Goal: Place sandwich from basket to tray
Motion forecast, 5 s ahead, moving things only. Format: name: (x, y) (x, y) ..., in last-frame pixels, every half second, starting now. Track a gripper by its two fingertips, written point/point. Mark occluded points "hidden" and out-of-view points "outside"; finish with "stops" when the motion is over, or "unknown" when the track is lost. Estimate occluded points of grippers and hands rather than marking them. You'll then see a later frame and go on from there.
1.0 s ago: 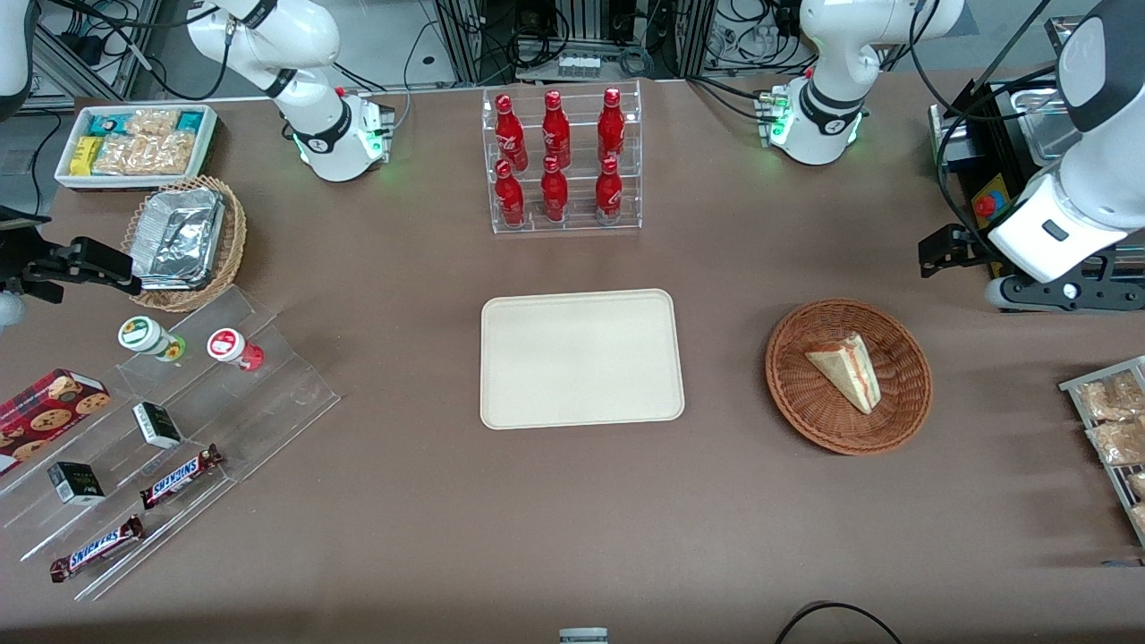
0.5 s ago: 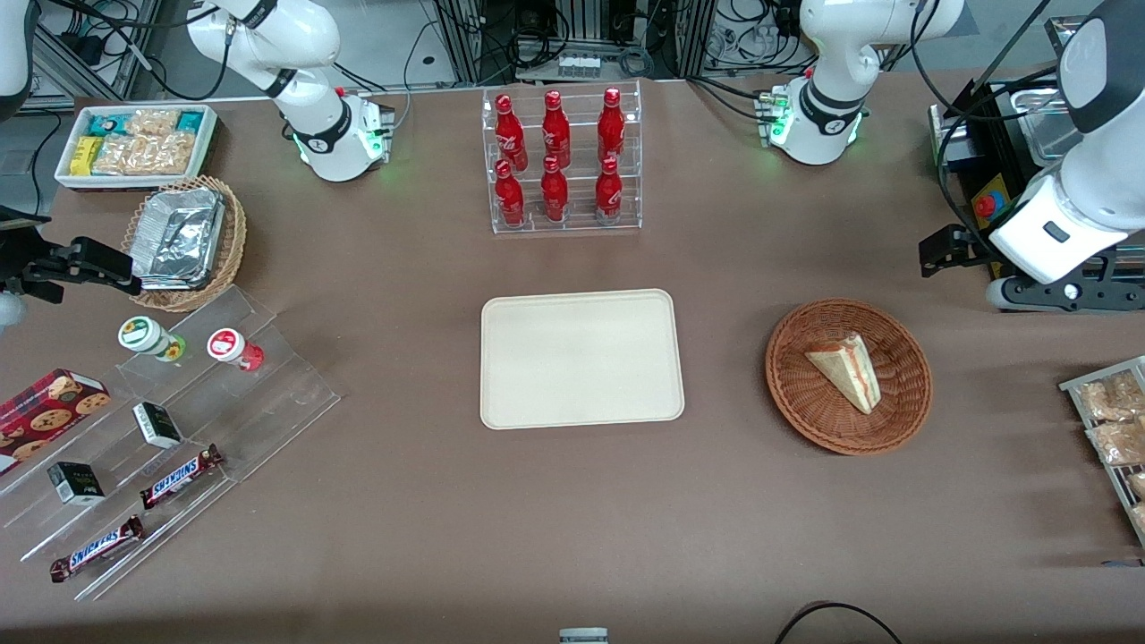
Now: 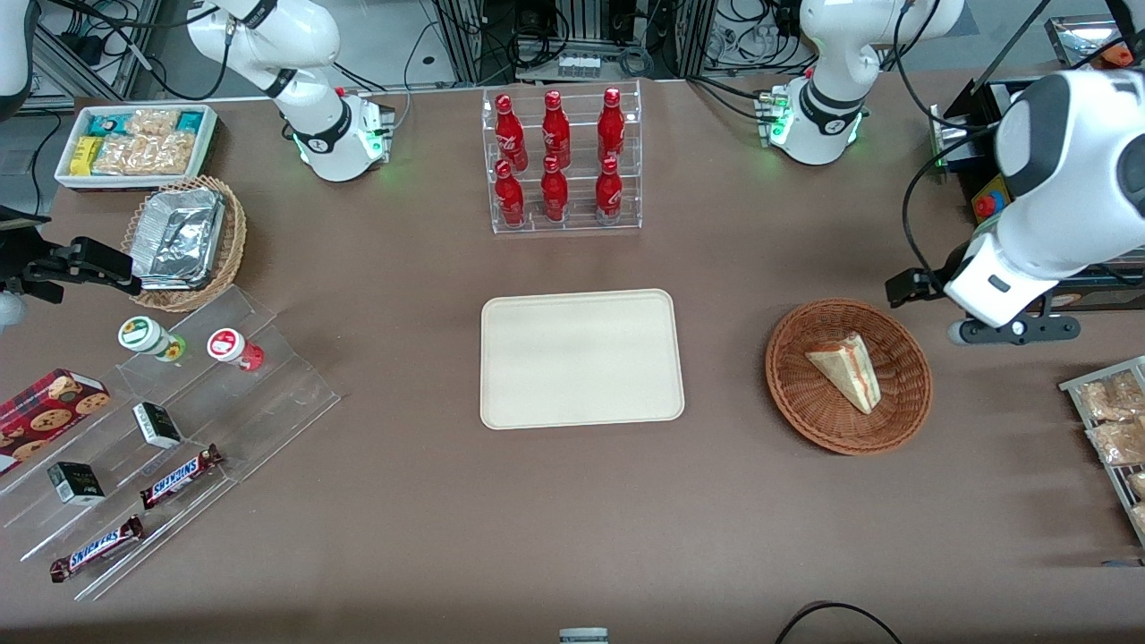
wrapped triangular sandwich: (848, 370) (848, 370) (848, 370) (848, 370) (848, 370) (848, 370) (848, 370) (840, 367) (776, 360) (710, 354) (628, 348)
gripper: (894, 302)/(958, 299) (868, 330)/(923, 316) (857, 345)/(899, 318) (849, 359)/(887, 331) (839, 370)/(875, 342) (834, 371)/(868, 343) (840, 362)/(852, 351) (845, 354)/(852, 349) (792, 345)/(801, 342) (704, 328)/(713, 328) (627, 322)/(636, 322)

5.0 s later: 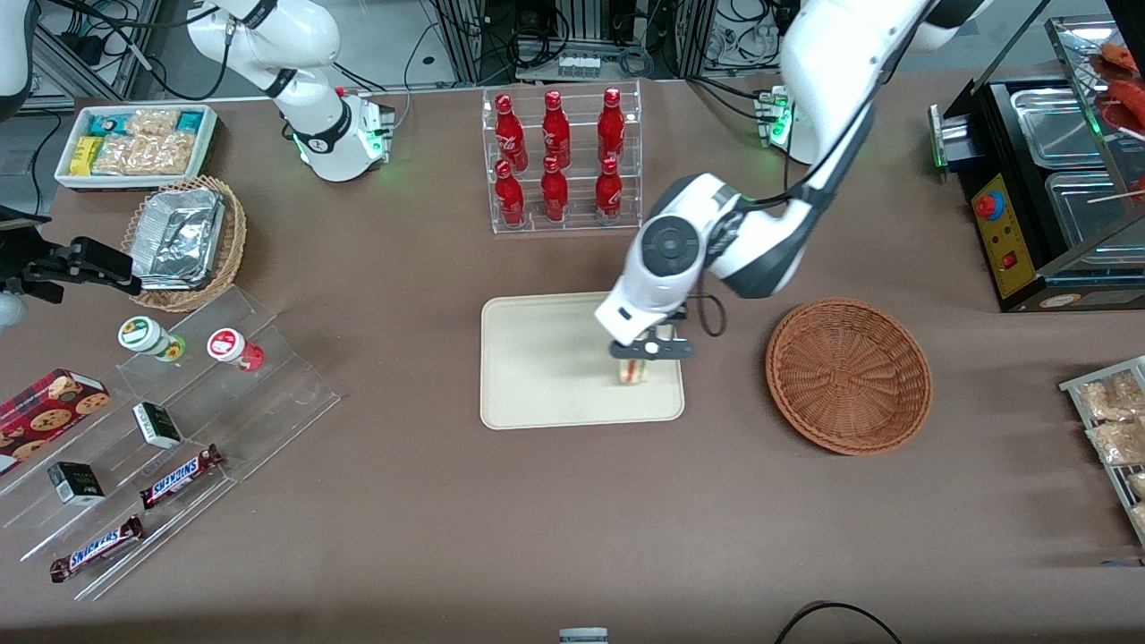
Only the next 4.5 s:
wrapped triangular sandwich: (632, 349) (593, 342) (584, 350) stops
gripper: (633, 324)/(642, 324) (594, 318)/(602, 318) (584, 329)/(592, 329) (579, 341)/(587, 340) (572, 339)/(593, 338) (560, 343)/(608, 339) (565, 337)/(620, 331) (626, 338)/(685, 333) (730, 340)/(792, 337) (807, 315)/(871, 314)

